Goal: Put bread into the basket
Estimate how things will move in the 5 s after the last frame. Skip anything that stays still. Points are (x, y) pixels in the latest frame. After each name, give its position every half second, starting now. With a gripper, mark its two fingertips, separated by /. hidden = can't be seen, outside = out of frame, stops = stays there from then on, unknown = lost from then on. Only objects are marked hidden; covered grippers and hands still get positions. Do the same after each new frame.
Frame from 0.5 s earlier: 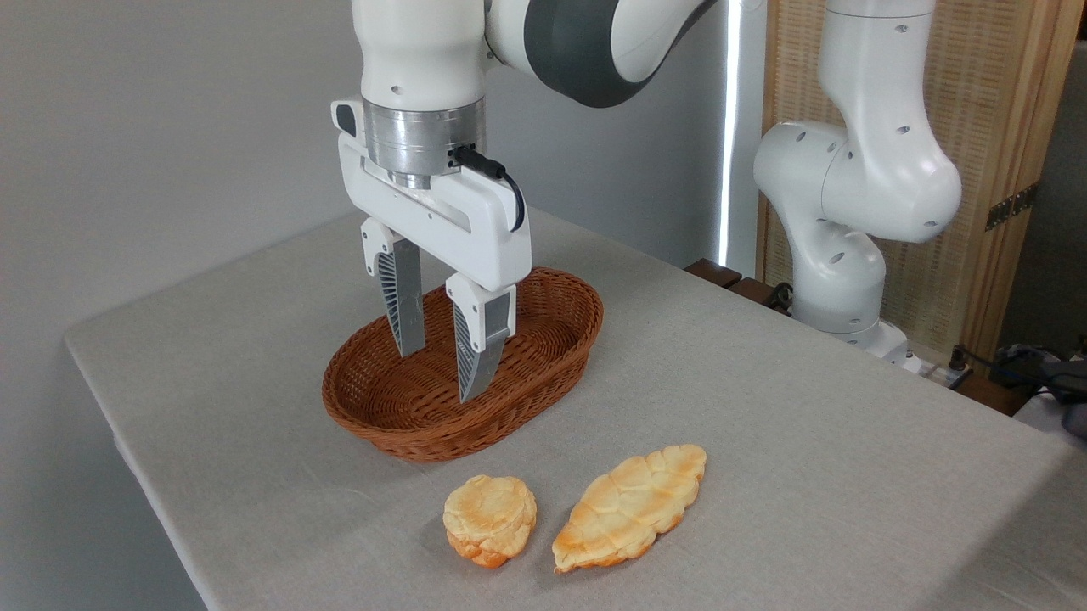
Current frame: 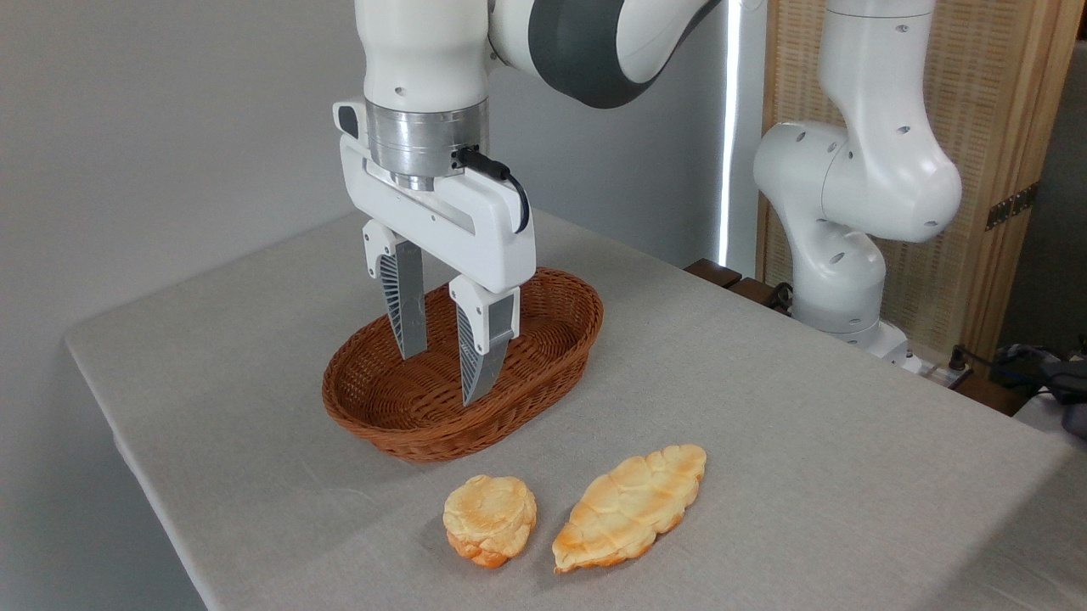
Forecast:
robot gripper: (414, 356)/(477, 401) (420, 355)/(482, 400) (425, 353)/(486, 399) (448, 364)/(497, 415) (483, 416)/(521, 479) (487, 461)/(521, 526) (494, 481)/(528, 545) (496, 485)/(530, 548) (499, 500)/(523, 540) (501, 507)/(520, 535) (486, 493)/(506, 520)

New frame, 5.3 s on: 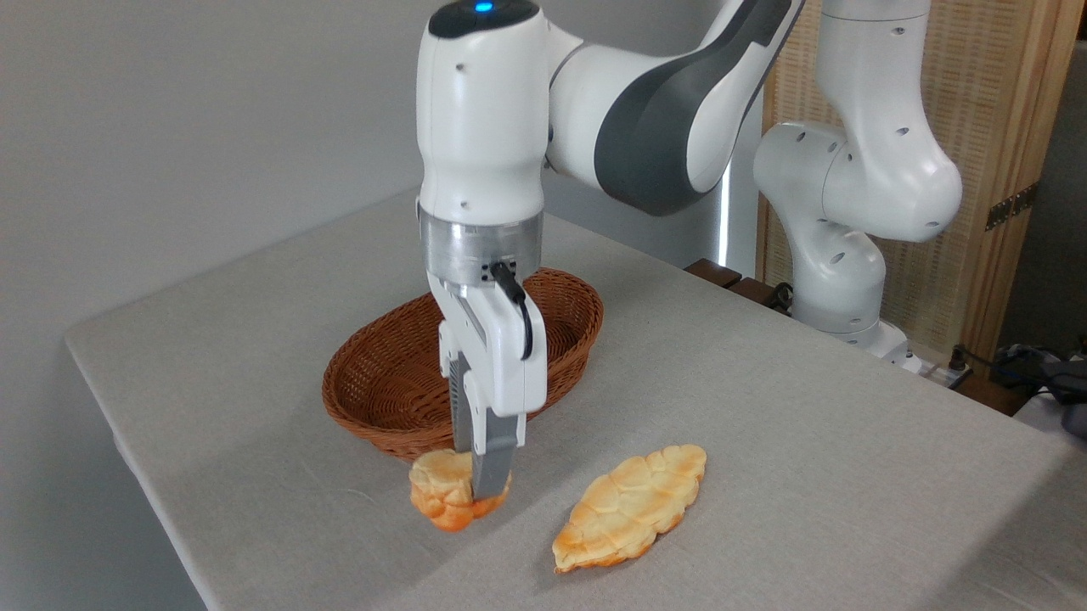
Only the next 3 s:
round bread roll: (460, 487) (418, 438) (402, 387) (392, 357) (414, 370) (425, 382) (416, 382)
robot gripper: (469, 468)/(487, 497) (426, 417)/(450, 446) (407, 367)/(429, 392) (395, 337)/(419, 361) (389, 326)/(421, 359) (388, 333)/(430, 374) (389, 348)/(440, 390)

